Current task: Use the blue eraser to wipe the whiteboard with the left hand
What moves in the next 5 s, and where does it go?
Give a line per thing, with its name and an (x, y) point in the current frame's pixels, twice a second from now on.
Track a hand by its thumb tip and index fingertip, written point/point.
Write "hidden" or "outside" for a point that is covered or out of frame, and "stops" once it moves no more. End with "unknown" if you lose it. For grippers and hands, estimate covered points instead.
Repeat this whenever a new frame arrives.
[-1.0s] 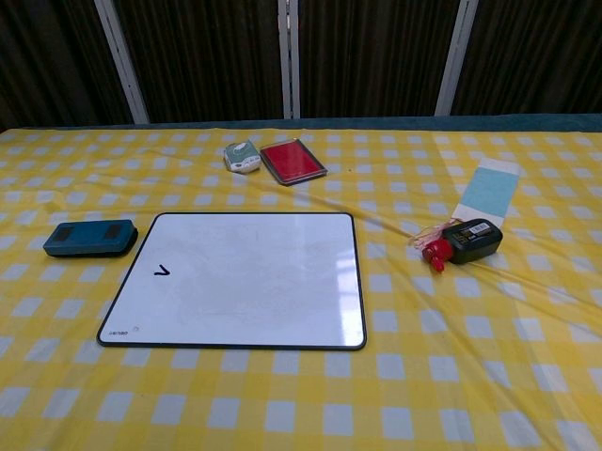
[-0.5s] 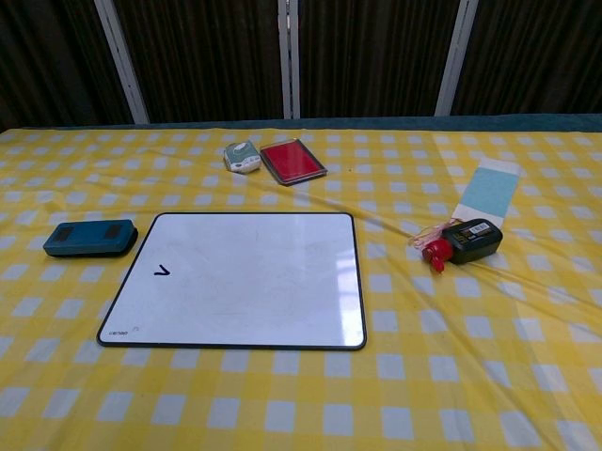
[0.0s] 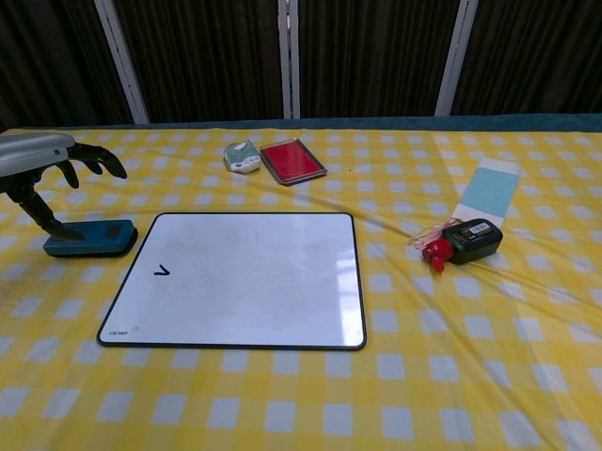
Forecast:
blue whiteboard eraser: (91, 239) (91, 239) (91, 239) (133, 242) (179, 260) (204, 284) (191, 274) (194, 277) (186, 275) (170, 265) (176, 275)
robot hand: (84, 239)/(125, 177) (97, 241)/(133, 195) (95, 254)/(126, 214) (134, 260)/(161, 223) (181, 278)/(208, 243) (209, 303)/(236, 268) (202, 291)/(222, 255) (207, 295)/(225, 258) (200, 293)/(217, 256) (183, 281)/(201, 246) (186, 292)/(207, 256)

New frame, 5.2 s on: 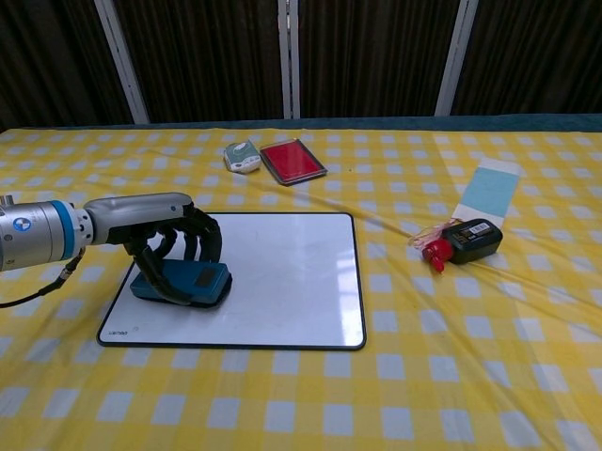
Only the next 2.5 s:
blue whiteboard eraser: (182, 283) (171, 273) (177, 281) (159, 264) (102, 238) (75, 236)
robot hand: (191, 301)/(213, 264) (182, 290)/(201, 254) (187, 299)/(208, 262) (171, 279)/(189, 245) (115, 252)/(132, 220) (72, 241)/(110, 182)

